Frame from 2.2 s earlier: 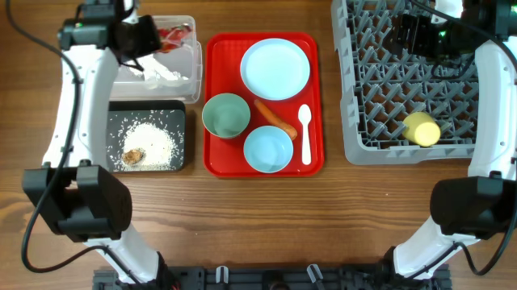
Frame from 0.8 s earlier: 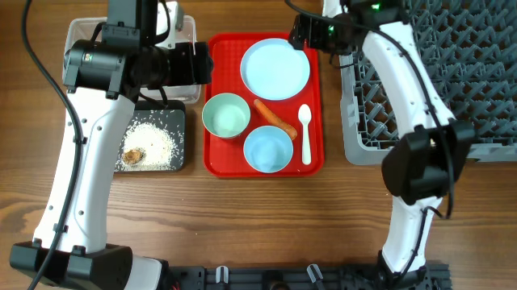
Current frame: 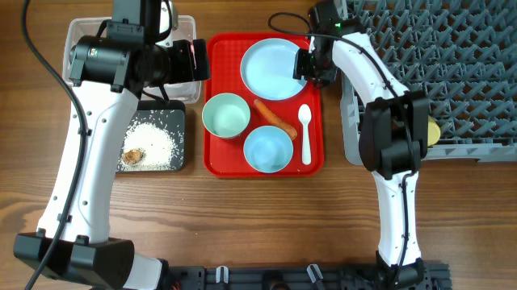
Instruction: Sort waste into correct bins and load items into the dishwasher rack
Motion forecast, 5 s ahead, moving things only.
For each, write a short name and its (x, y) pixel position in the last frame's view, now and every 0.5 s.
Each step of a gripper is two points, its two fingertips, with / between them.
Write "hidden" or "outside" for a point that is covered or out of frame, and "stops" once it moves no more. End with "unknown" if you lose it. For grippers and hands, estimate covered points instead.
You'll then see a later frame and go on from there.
light blue plate: (275, 69) (274, 71) (331, 30) (399, 3) (471, 17) (463, 35) (455, 39) stops
light blue bowl: (268, 149) (268, 149) (268, 149) (268, 149) (268, 149) (268, 149) (268, 149) (268, 149) (268, 149) (281, 127) (308, 78)
robot's left gripper: (163, 68)/(208, 62) (163, 67)/(208, 61) (163, 67)/(208, 61) (163, 67)/(208, 61) (162, 63)/(207, 58) (157, 61)/(203, 56) (158, 57)/(203, 52) (158, 57)/(203, 52) (130, 65)/(173, 47) (124, 66)/(166, 46) (124, 66)/(166, 46)
robot's right gripper: (296, 76)/(313, 79) (303, 77)/(303, 77) (333, 38)/(333, 38) outside outside (515, 12)/(515, 12) (459, 16)/(509, 11) (395, 8)/(433, 10) (288, 117)/(311, 111) (286, 149)/(298, 145) (302, 138)/(302, 138)

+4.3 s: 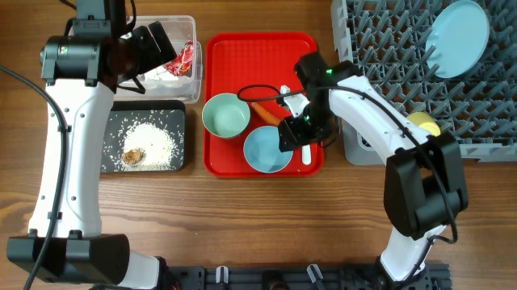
light blue bowl: (268, 149) (296, 101) (323, 52) hidden (443, 14) (427, 16) (411, 18) (407, 43) (402, 41) stops
carrot: (275, 121) (277, 119) (279, 117) (271, 129) stops
robot's right gripper: (283, 150)/(300, 145) (296, 147)/(297, 147) (367, 43)/(367, 43) outside outside (443, 12)/(444, 12) (397, 22)/(412, 13) outside (293, 64)/(328, 47) (239, 100)/(264, 95) (242, 106)/(248, 107)

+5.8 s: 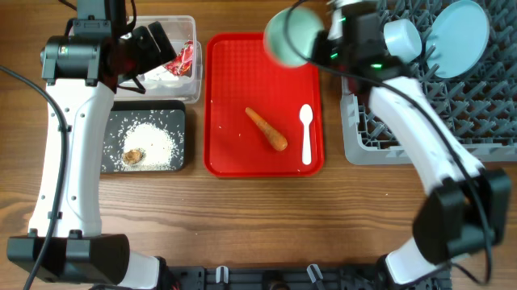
green bowl: (293, 36) (458, 35) (452, 42) (440, 54) (437, 64) (443, 72) (442, 74) (441, 74) (439, 70) (435, 65) (431, 60)
robot's right gripper: (328, 34)/(328, 34) (473, 36)/(473, 36) (469, 52)/(470, 52) (461, 44)/(462, 44) (436, 41)/(436, 41) (448, 51)/(448, 50) (444, 56)/(444, 56) (444, 48)/(444, 48) (436, 54)/(436, 54) (400, 57)/(409, 31) (392, 47)/(418, 31)

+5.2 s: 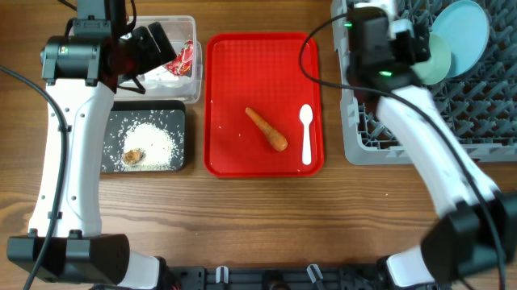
green bowl: (429, 58) (424, 58) (417, 59) (414, 57) (410, 30) (396, 18) (383, 33) hidden (362, 64) stops
robot's right gripper: (383, 42)/(427, 33) (400, 48)/(438, 64) (412, 81)/(425, 92) (424, 77)/(425, 77) (448, 55)/(449, 55) (432, 27)/(433, 27) (403, 56)/(404, 56) (403, 62)/(404, 63) (380, 77)/(386, 77) (334, 91)/(362, 85) (318, 76)/(343, 70)

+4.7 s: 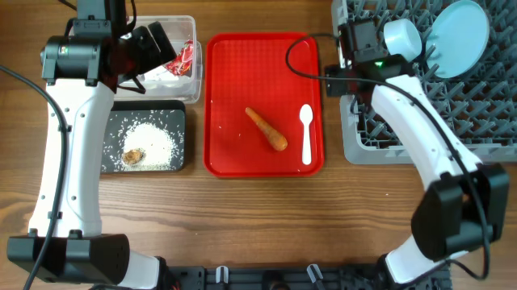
white plastic spoon: (306, 134) (306, 134) (306, 134) (312, 127) (325, 112) (339, 96) (356, 101) (375, 110) (382, 114) stops
robot's left gripper: (124, 67)/(166, 47) (124, 67)/(166, 47) (124, 67)/(166, 47) (124, 67)/(166, 47) (124, 67)/(166, 47) (124, 67)/(166, 47) (124, 67)/(166, 47) (124, 63)/(166, 43) (216, 76)/(253, 71) (259, 128)/(287, 115) (270, 135)/(280, 130)
robot's right gripper: (334, 78)/(363, 73) (293, 90)/(316, 81) (284, 123)/(301, 118) (301, 134)/(315, 133) (303, 130)/(305, 130) (320, 98)/(322, 97) (416, 71)/(431, 81) (390, 57)/(424, 75) (403, 44)/(446, 55) (402, 50)/(444, 62) (401, 52)/(443, 64)

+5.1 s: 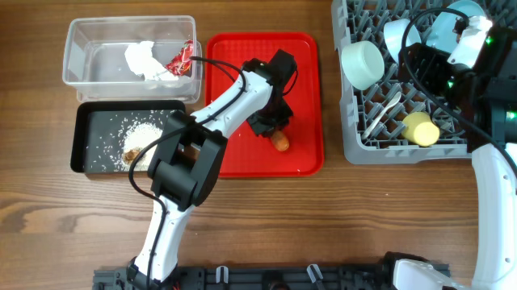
carrot: (270, 130) (217, 113) (160, 106) (108, 135) (128, 141) stops
robot's left gripper: (271, 135)/(279, 130) (243, 124)/(247, 121) (145, 105)/(149, 100) (113, 143)/(117, 137) (132, 146)/(139, 125) (138, 107)/(153, 80) (122, 93)/(155, 67) stops
robot's right gripper: (401, 52)/(443, 64) (401, 52)/(443, 64) (401, 52)/(443, 64) (400, 56)/(442, 67) (399, 59)/(440, 71) (393, 60)/(436, 64) (405, 76)/(460, 65) (383, 90)/(431, 81) (363, 149)/(404, 145) stops

